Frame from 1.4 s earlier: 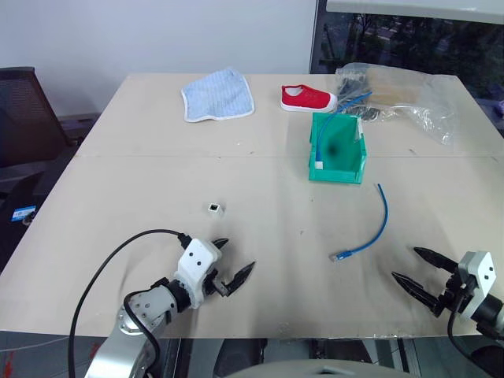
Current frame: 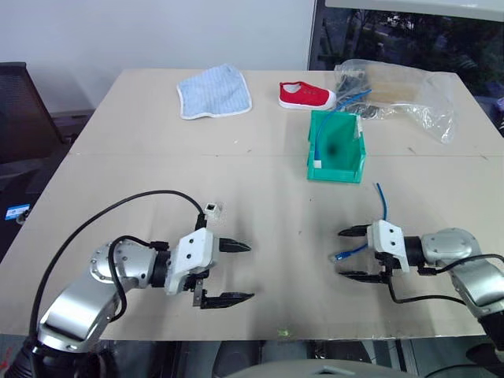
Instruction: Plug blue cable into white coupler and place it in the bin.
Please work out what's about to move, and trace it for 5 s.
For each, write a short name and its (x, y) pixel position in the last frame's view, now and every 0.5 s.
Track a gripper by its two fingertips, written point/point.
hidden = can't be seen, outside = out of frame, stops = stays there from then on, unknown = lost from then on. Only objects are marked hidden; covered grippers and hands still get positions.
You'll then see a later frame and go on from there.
blue network cable: (375, 232) (367, 225) (356, 217) (346, 211) (346, 213) (387, 178) (389, 174) (391, 170) (394, 169) stops
left gripper: (251, 249)/(254, 295) (263, 230)/(267, 272) (279, 207)/(284, 244) (302, 199)/(302, 232) (302, 210)/(303, 217) (340, 190)/(339, 195) (343, 189)/(342, 194) (345, 189)/(345, 193) (322, 175)/(330, 193) (243, 178)/(268, 197) (200, 191)/(231, 201)
right gripper: (338, 234)/(338, 273) (337, 222)/(334, 251) (338, 200)/(328, 232) (357, 223)/(338, 252) (369, 230)/(343, 255) (354, 183)/(342, 193) (352, 180)/(343, 188) (350, 178)/(344, 182) (353, 177)/(349, 180) (357, 173)/(353, 176) (357, 174)/(353, 177)

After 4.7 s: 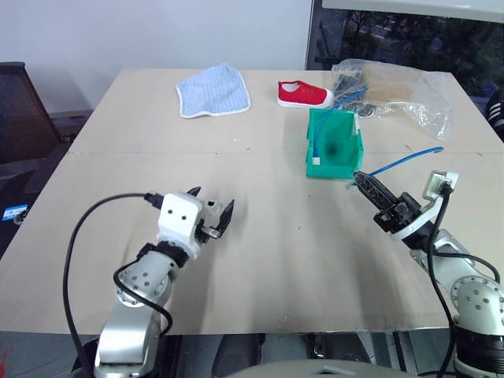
blue network cable: (395, 163) (393, 168) (368, 160) (338, 150) (335, 155) (334, 159) (331, 163) (325, 168) (324, 176) (351, 120) (350, 104)
white coupler: (212, 209) (212, 209) (250, 214) (298, 220) hidden hidden hidden hidden hidden (317, 172) (328, 147)
left gripper: (201, 187)/(234, 199) (199, 194)/(229, 202) (248, 204)/(262, 214) (303, 215)/(306, 228) (309, 215)/(312, 228) (311, 217)/(314, 230) (311, 219)/(314, 232) (309, 220)/(312, 232) (306, 220)/(308, 232) (303, 176)/(312, 206) (290, 146)/(315, 167)
right gripper: (358, 171)/(354, 174) (356, 176)/(352, 179) (333, 183)/(329, 188) (302, 191)/(300, 198) (301, 202)/(299, 210) (302, 207)/(300, 215) (302, 211)/(299, 218) (300, 214)/(298, 221) (298, 212)/(295, 218) (319, 154)/(317, 159) (328, 120)/(328, 124)

